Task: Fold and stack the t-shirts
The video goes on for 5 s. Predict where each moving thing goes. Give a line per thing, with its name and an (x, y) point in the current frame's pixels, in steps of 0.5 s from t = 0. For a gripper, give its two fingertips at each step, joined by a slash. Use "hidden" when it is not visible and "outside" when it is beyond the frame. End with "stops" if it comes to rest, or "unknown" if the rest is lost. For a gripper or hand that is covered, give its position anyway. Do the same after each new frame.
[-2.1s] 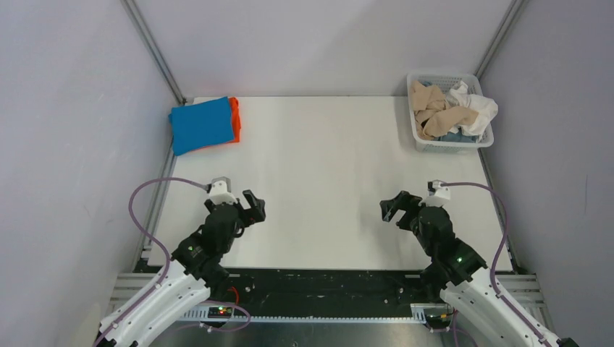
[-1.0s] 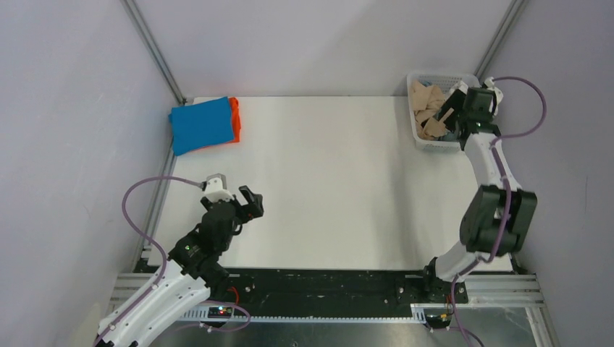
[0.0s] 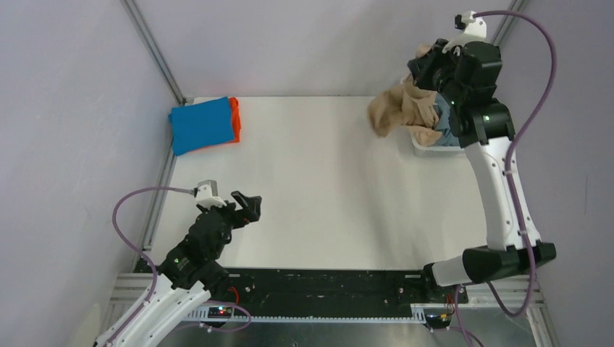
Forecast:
tan t-shirt: (406, 104) (360, 144) (323, 164) (348, 202) (349, 206) (350, 204) (351, 200) (337, 193) (310, 191) (334, 205) (335, 210)
grey-blue t-shirt: (443, 122) (427, 123) stops
robot's left gripper: (236, 203)/(259, 196) (234, 205)/(257, 199) (234, 206)/(257, 199) (248, 216)/(271, 211) (293, 246)/(316, 251) (329, 251)/(348, 256) (340, 242)/(340, 242) (249, 180)/(249, 180) (146, 163)/(146, 163) (218, 163)/(219, 162) (220, 174)/(249, 166)
robot's right gripper: (412, 62)/(412, 62) (370, 40)/(370, 40) (362, 39)/(362, 39) (423, 191)/(423, 191) (431, 199)/(431, 199) (431, 200)/(431, 200) (433, 201)/(433, 201) (424, 174)/(424, 174) (475, 151)/(475, 151) (446, 134)/(446, 134) (407, 141)/(437, 152)

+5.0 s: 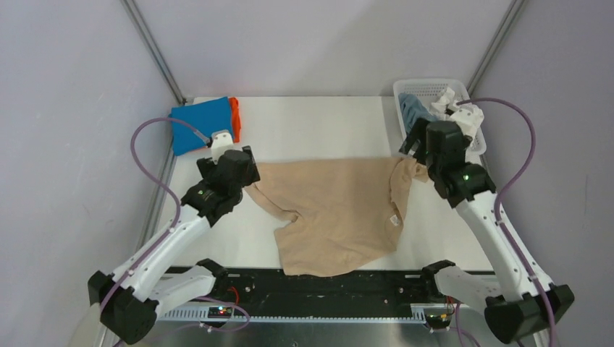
tan t-shirt: (335, 210) (336, 210) (335, 208) (335, 199) (334, 194) (334, 192) (334, 192) (334, 186) (339, 187) stops
robot's left gripper: (220, 174)/(249, 166) (263, 187)/(289, 183) (270, 197)/(294, 193) (285, 203)/(307, 196) (235, 192)/(257, 178) (220, 214)/(242, 198) (219, 215)/(241, 199) (219, 219)/(241, 203) (229, 219)/(251, 204) (247, 226)/(266, 213) (256, 220)/(256, 220)
robot's right gripper: (408, 140)/(438, 152) (369, 219)/(397, 224) (358, 194)/(383, 201) (340, 162)/(364, 165) (331, 163)/(358, 161) (334, 261)/(358, 247) (346, 266)/(362, 260) (370, 224)/(370, 224) (419, 207)/(419, 207) stops

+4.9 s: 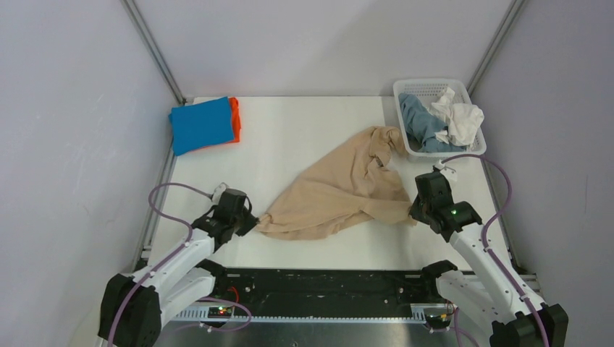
tan t-shirt: (342, 191) (340, 186) (319, 168) (318, 206) (315, 233) (311, 221) stops
robot's left gripper: (256, 221)/(257, 220) (251, 190)/(251, 190) (189, 144)/(189, 144) (98, 165)/(98, 165) (169, 117)/(170, 117) (216, 164)/(239, 151) (219, 164)/(242, 148) (251, 207)/(275, 198) (249, 217)/(273, 208) (248, 216)/(272, 207) (247, 211)/(272, 202)
robot's right gripper: (416, 211)/(416, 211) (415, 197)/(415, 197) (446, 135)/(446, 135) (513, 149)/(513, 149) (449, 98)/(449, 98) (377, 131)/(383, 133) (359, 129)/(385, 133) (342, 152)/(364, 158) (341, 145)/(361, 154) (339, 100)/(357, 111) (342, 155)/(367, 159)

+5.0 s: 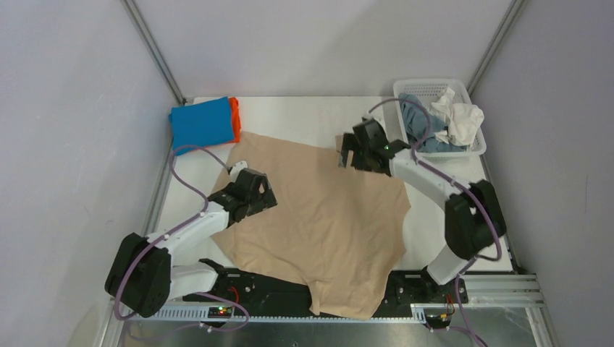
tan t-shirt: (313, 218) (313, 218) (315, 203) (319, 185) stops
robot's left gripper: (247, 209)/(272, 200) (245, 200)/(270, 190) (251, 185)/(274, 176) (254, 169)/(276, 159) (255, 206)/(280, 199) (221, 228)/(245, 214) (207, 237)/(228, 217) (211, 245)/(227, 230) (220, 237)/(226, 230) (226, 228)/(226, 228) (224, 223)/(224, 223)
robot's right gripper: (343, 163)/(369, 167) (360, 193)/(386, 198) (361, 166)/(385, 172) (359, 148)/(383, 151) (351, 192)/(376, 194) (358, 198)/(382, 204) (359, 197)/(383, 203) (359, 197)/(383, 203) (360, 197)/(384, 204) (362, 203)/(388, 207) (355, 282)/(376, 271)

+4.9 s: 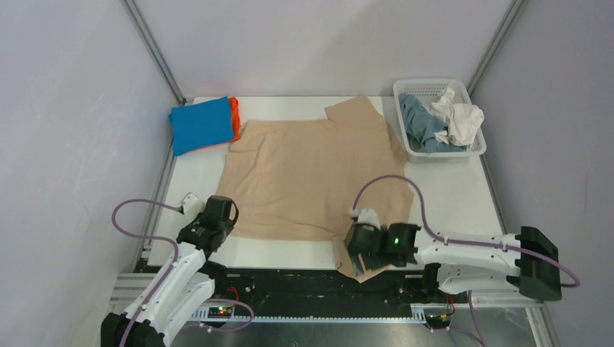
tan t-shirt: (320, 185) (320, 185) (321, 190) (323, 189) (324, 186) (324, 177) (321, 175) (319, 174) (319, 174) (320, 180) (325, 198)
robot's left gripper: (224, 224)/(224, 224) (225, 224)/(225, 224) (225, 227)/(225, 227) (225, 239)/(225, 239) (229, 213)/(229, 213) (230, 194)/(230, 194) (228, 188)/(228, 188) (218, 188)/(236, 169) (227, 178)/(247, 161) (243, 192)/(264, 177) (244, 218)/(264, 202)
robot's right gripper: (357, 267)/(380, 258) (357, 280)/(364, 276) (370, 285)/(370, 285) (376, 289)/(376, 289) (372, 233)/(372, 233) (372, 200)/(372, 200) (370, 178)/(370, 178) (353, 155)/(371, 151) (345, 173)/(371, 171) (338, 196)/(363, 196) (345, 226)/(371, 224)

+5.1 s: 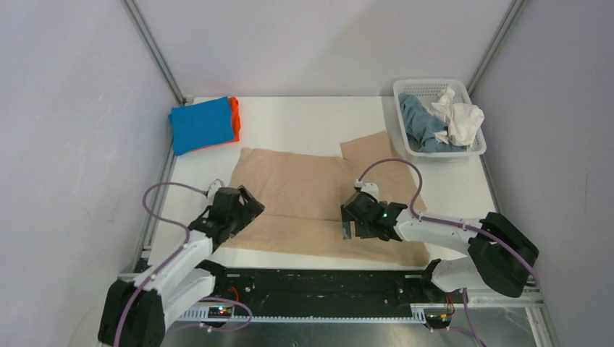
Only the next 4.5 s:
robot's left gripper: (243, 224)/(262, 207) (242, 234)/(259, 215) (223, 186)/(245, 169) (222, 161)/(244, 151) (232, 159)/(249, 151) (240, 162)/(255, 155) (250, 166)/(250, 166) stops
robot's right gripper: (347, 232)/(374, 229) (354, 232)/(381, 230) (362, 172)/(388, 176) (359, 155)/(384, 159) (360, 158)/(384, 162) (363, 156)/(388, 160) (367, 157)/(393, 161) (360, 141)/(385, 143) (356, 128)/(378, 130) (361, 139)/(377, 141)

